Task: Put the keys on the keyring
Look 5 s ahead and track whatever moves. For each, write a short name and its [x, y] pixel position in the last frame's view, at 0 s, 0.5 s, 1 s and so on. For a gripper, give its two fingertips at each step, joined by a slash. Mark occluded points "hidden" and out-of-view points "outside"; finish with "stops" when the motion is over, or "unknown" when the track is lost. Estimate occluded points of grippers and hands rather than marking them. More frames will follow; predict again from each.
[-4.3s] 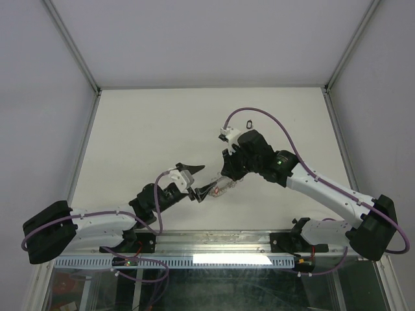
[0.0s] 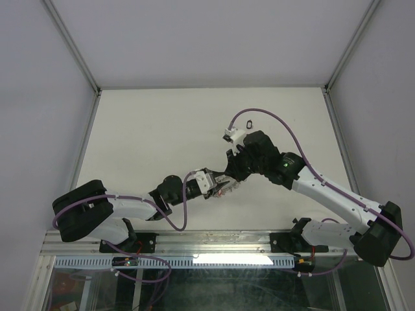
keyring with keys and red tag: [227, 186] [226, 186] [225, 185] [225, 185] [224, 185] [223, 184] [222, 184] [221, 183] stops
robot's left gripper: [226, 174]/[229, 181] [228, 174]/[230, 179] [228, 172]/[232, 180] [228, 171]/[233, 182] [229, 174]/[231, 179] [229, 175]/[230, 178] [229, 176]/[230, 179] [225, 174]/[226, 177] [223, 170]/[225, 172] stops
robot's right gripper: [225, 172]/[225, 172] [226, 173]/[226, 173] [224, 173]/[224, 173] [224, 172]/[224, 172] [225, 172]/[225, 172] [226, 173]/[226, 173] [224, 170]/[225, 168] [226, 167]/[229, 165] [222, 167]/[226, 166] [220, 168]/[222, 167] [219, 170]/[220, 169]

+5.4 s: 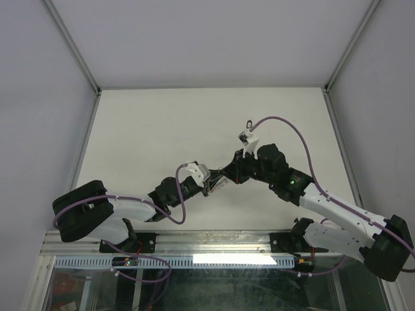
robot's left gripper: [223, 171]/[224, 173] [221, 173]/[222, 175] [221, 175]/[222, 177] [221, 178]/[222, 180] [221, 181]/[223, 185] [222, 182]/[222, 184] [222, 182]/[223, 185] [222, 183]/[223, 185] [223, 182]/[224, 185] stops
robot's right gripper: [220, 171]/[220, 171] [221, 174]/[221, 174] [222, 177]/[222, 177] [222, 180]/[222, 180] [222, 181]/[222, 181] [222, 180]/[222, 180] [223, 181]/[223, 181] [224, 182]/[224, 182] [224, 180]/[224, 180] stops

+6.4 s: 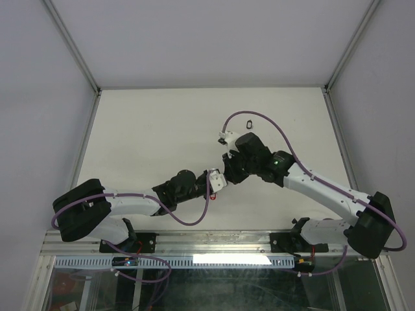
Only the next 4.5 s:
robot's right gripper: [224, 176]/[224, 176] [224, 174]/[224, 174] [222, 169]/[222, 168] [223, 167]/[226, 166] [224, 168]/[228, 166] [223, 172]/[227, 171] [221, 174]/[224, 173] stops

